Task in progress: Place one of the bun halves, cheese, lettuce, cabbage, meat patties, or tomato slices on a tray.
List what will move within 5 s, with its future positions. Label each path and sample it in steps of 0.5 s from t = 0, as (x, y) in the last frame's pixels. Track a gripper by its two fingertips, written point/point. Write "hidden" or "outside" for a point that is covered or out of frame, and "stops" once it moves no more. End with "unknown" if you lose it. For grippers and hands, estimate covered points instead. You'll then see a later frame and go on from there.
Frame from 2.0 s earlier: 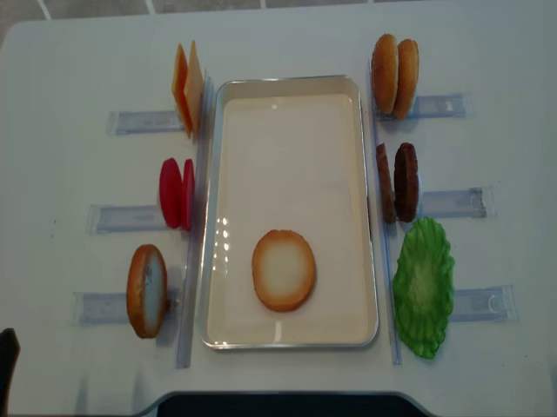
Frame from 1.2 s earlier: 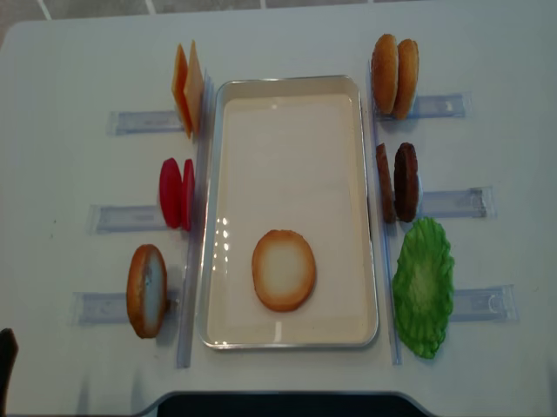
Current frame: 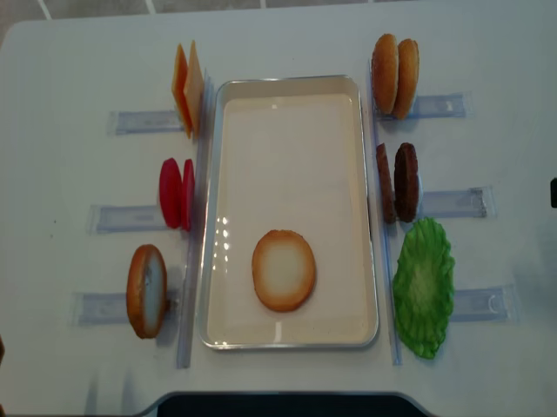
green lettuce leaf: (426, 285) (426, 285) (426, 285) (426, 285) (426, 285) (426, 285) (426, 285) (426, 285) (426, 286) (428, 274) (386, 235)
right gripper: outside (506, 209)/(547, 215) (462, 248)/(494, 253) (432, 260)/(454, 259) (419, 249)/(438, 248) (422, 268)/(439, 266) (419, 266)/(437, 264) (418, 264)/(439, 268) (418, 263)/(441, 273) (421, 251)/(440, 264) (384, 215)/(395, 227)

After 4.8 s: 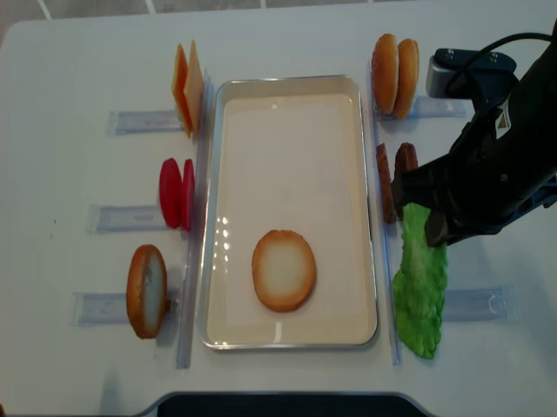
green lettuce leaf: (425, 258) (344, 213) (265, 224) (258, 240) (254, 238) (258, 249) (266, 253) (272, 251) (278, 248) (280, 250) (288, 258)
right gripper: (419, 233)/(433, 244) (347, 198)/(354, 210) (271, 208)/(279, 221) (255, 224)/(261, 234) (253, 222)/(259, 232) (256, 231)/(262, 242) (265, 235)/(272, 245) (272, 235)/(282, 245) (279, 235)/(292, 245) (280, 238)/(292, 248) (293, 246)/(312, 245)

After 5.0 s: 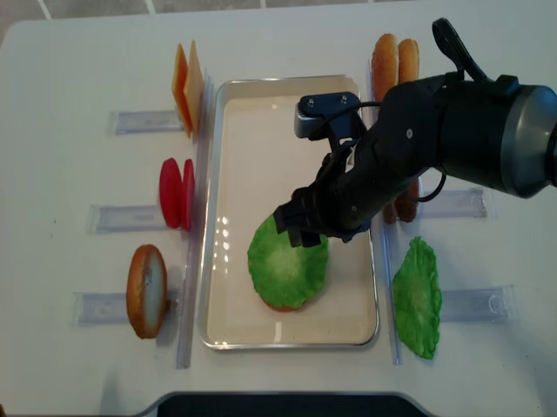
right gripper: (293, 246)/(312, 245) (315, 229)/(346, 222) (337, 212)/(381, 199) (375, 165)/(421, 154) (424, 116)/(470, 109) (472, 67)/(519, 63) (499, 84)/(547, 80) outside outside outside outside

